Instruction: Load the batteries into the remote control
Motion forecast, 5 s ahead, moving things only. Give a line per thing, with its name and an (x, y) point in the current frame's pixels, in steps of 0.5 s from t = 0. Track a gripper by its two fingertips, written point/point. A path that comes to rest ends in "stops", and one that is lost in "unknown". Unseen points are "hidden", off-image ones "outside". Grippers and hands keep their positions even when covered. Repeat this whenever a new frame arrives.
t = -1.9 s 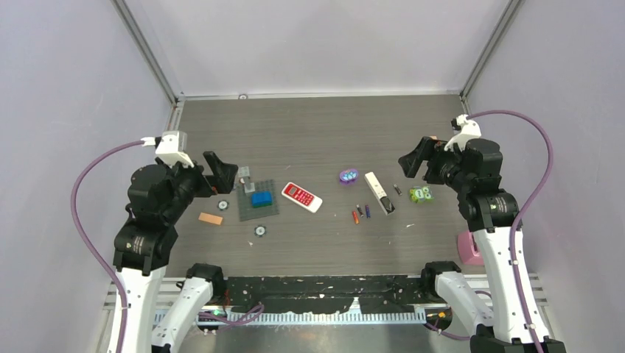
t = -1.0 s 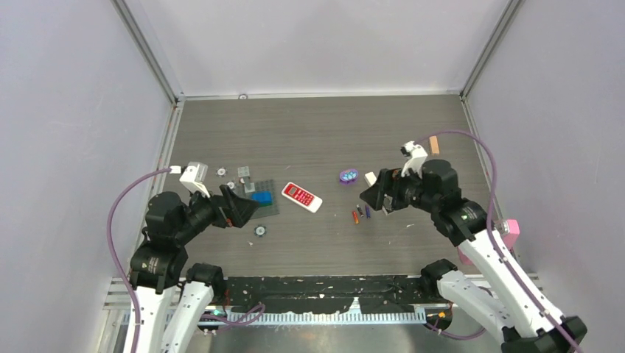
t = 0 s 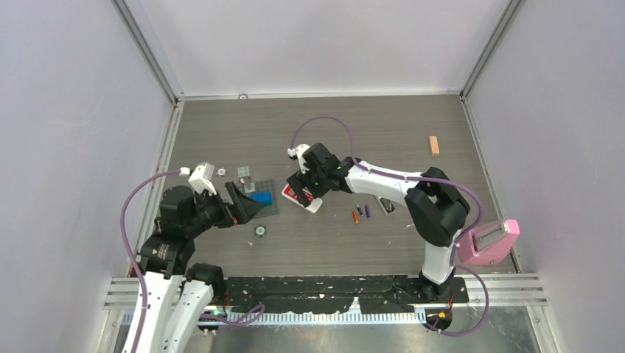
white remote control with red face: (302, 197) (302, 197) (302, 197) (299, 190) (294, 180) (294, 186) (285, 198) (278, 212) (278, 214) (286, 196) (290, 184)
white battery cover: hidden hidden hidden hidden hidden hidden hidden hidden hidden (309, 204) (314, 188)
robot's left gripper: (240, 207)/(262, 204) (240, 205)/(262, 202) (240, 206)/(262, 203) (245, 186)/(263, 187) (253, 156)/(264, 185) (260, 155)/(264, 204) (272, 167)/(267, 207) (270, 195)/(266, 210) (268, 206)/(265, 216) (275, 190)/(274, 196) (276, 178)/(276, 180)
robot's right gripper: (300, 202)/(319, 186) (304, 211)/(318, 195) (306, 208)/(317, 197) (292, 190)/(302, 184) (297, 191)/(298, 187) (306, 203)/(301, 199) (298, 215)/(293, 210) (293, 225)/(288, 222) (293, 224)/(287, 220) (304, 195)/(304, 179) (300, 197)/(306, 180)

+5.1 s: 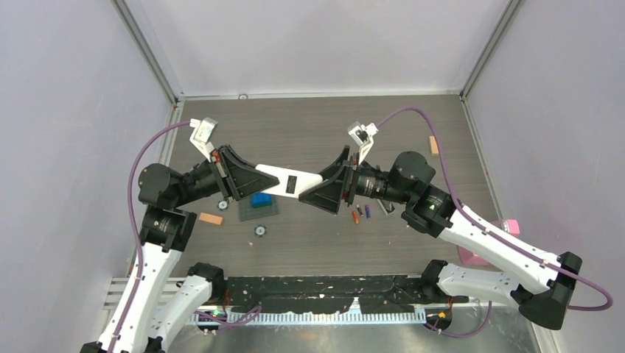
white remote control with red face: (290, 182) (288, 182) (283, 175) (274, 175) (273, 175) (278, 181) (280, 184) (280, 184) (266, 169) (264, 170) (272, 193)
white battery cover: (314, 186) (312, 187) (304, 183) (294, 184) (293, 184) (298, 191) (301, 193) (304, 192) (295, 184) (287, 212) (290, 212)
robot's left gripper: (276, 177)/(276, 179) (277, 176)/(277, 177) (271, 172)/(270, 173) (269, 167)/(268, 166) (270, 166)/(270, 165) (273, 170)/(273, 168) (275, 175)/(275, 174) (274, 178)/(273, 176) (259, 161)/(259, 159) (256, 162)/(258, 161) (271, 187)/(273, 188)
robot's right gripper: (300, 196)/(306, 181) (303, 183)/(304, 180) (297, 178)/(297, 178) (288, 180)/(288, 180) (286, 179)/(286, 180) (291, 185)/(292, 187) (295, 190)/(296, 191) (298, 193)/(299, 194) (301, 190)/(301, 190) (303, 186)/(307, 188) (324, 206)/(338, 205)

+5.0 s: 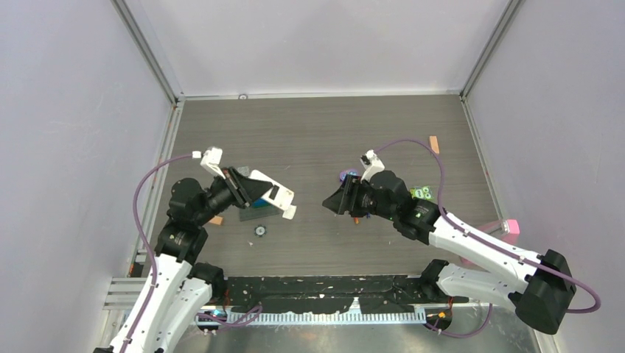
white remote control with red face: (270, 190) (279, 211) (278, 214) (276, 211) (274, 197) (273, 193) (271, 192) (269, 197) (268, 201) stops
robot's left gripper: (268, 183)/(271, 183) (278, 204)/(280, 206) (278, 206)/(279, 208) (278, 203)/(279, 205) (277, 192)/(277, 195) (277, 190)/(278, 192) (278, 190)/(279, 190) (273, 195)/(275, 195) (271, 201)/(274, 201) stops
robot's right gripper: (324, 203)/(337, 204) (309, 226)/(320, 214) (290, 231)/(297, 220) (287, 227)/(287, 225) (283, 210)/(283, 210) (280, 209)/(280, 209) (277, 208)/(280, 208) (311, 196)/(327, 194) (352, 214)/(362, 212) (350, 217)/(360, 213) (349, 213)/(352, 212)

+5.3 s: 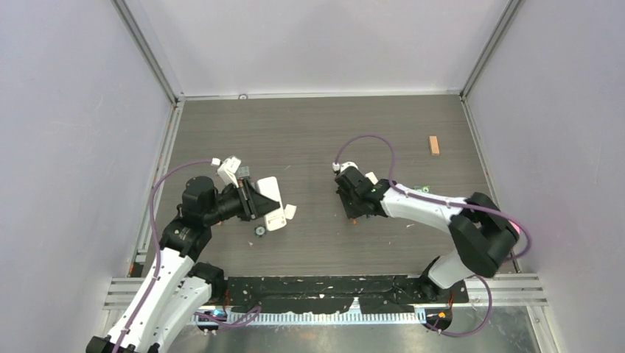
white remote control with red face: (271, 204) (277, 207) (280, 212) (279, 220) (279, 221) (278, 221) (278, 221) (279, 221) (279, 221) (280, 218) (282, 214)
red-orange battery: (353, 216) hidden hidden hidden hidden hidden hidden hidden hidden (275, 240) (277, 236)
robot's left gripper: (275, 203)/(278, 203) (283, 206)/(285, 206) (285, 214)/(287, 214) (284, 223)/(285, 223) (283, 224)/(285, 224) (283, 223)/(285, 223) (283, 223)/(284, 223) (283, 223)/(285, 223) (283, 223)/(285, 223) (284, 221)/(285, 221) (285, 217)/(286, 217)
robot's right gripper: (348, 212)/(351, 211) (311, 207)/(313, 205) (279, 231)/(280, 227) (268, 239)/(268, 235) (263, 242)/(264, 239) (261, 242)/(262, 238) (261, 242)/(261, 239) (264, 243)/(265, 239) (266, 245)/(267, 238) (267, 249)/(270, 234) (272, 247)/(284, 217)

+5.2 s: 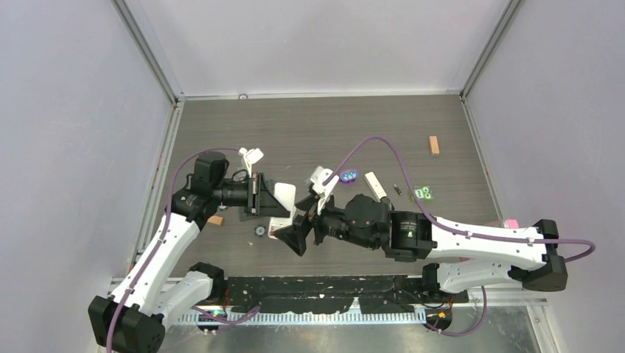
robot's right gripper: (276, 231)/(296, 204) (279, 229)/(302, 219) (275, 223)/(295, 220) (268, 227)/(287, 224) (268, 225)/(284, 223) (271, 225)/(282, 224) (272, 224)/(281, 224) (272, 223)/(283, 224) stops

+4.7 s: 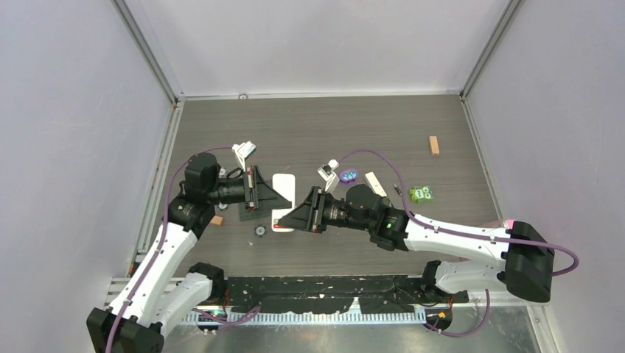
white remote control with red face: (283, 203) (281, 201) (277, 198) (271, 195) (260, 191) (259, 190) (267, 197) (277, 204) stops
red-orange battery: (282, 226) (282, 224) (282, 222) (279, 218) (274, 213) (273, 212) (283, 216) (294, 221) (297, 219) stops
robot's left gripper: (289, 205)/(290, 204) (288, 203)/(289, 203) (283, 198)/(283, 198) (278, 194)/(278, 194) (267, 187)/(266, 186) (266, 185)/(265, 184) (271, 190)/(270, 187) (278, 195)/(277, 194) stops
robot's right gripper: (279, 223)/(282, 224) (281, 217)/(289, 219) (284, 220)/(287, 220) (280, 214)/(288, 215) (271, 206)/(275, 208) (267, 201)/(268, 202) (279, 207)/(281, 207) (286, 215)/(287, 215) (299, 204)/(306, 202) (344, 206)/(358, 205) (353, 214)/(368, 210)

